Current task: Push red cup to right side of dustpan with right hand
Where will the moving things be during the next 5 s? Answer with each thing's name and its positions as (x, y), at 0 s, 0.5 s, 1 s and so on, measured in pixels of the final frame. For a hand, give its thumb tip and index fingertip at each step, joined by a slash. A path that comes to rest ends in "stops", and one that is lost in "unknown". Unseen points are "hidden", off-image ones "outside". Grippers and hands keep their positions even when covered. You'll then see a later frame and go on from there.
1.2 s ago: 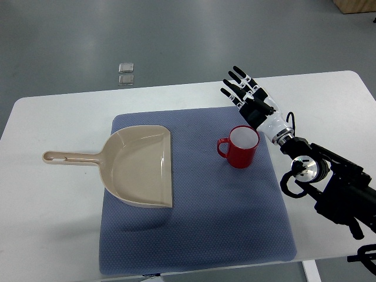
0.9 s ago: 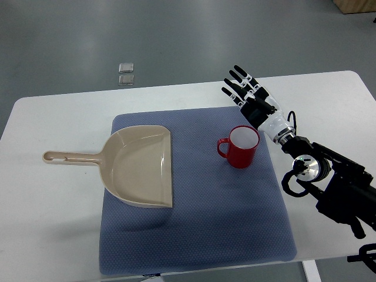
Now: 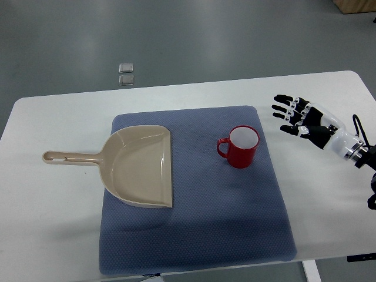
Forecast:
red cup: (240, 147) (240, 147) (239, 148) (236, 152) (233, 153) (223, 155) (205, 159) (188, 164) (184, 167) (185, 168) (189, 168)
right robot hand: (281, 128)/(274, 98) (258, 142)/(249, 111) (248, 150)/(239, 120) (239, 156)/(231, 126) (231, 161)/(225, 131) (219, 164)/(214, 134) (199, 167)/(194, 135) (179, 172)/(174, 139) (175, 165)/(168, 131) (187, 142)/(182, 113) (208, 109)/(208, 89)

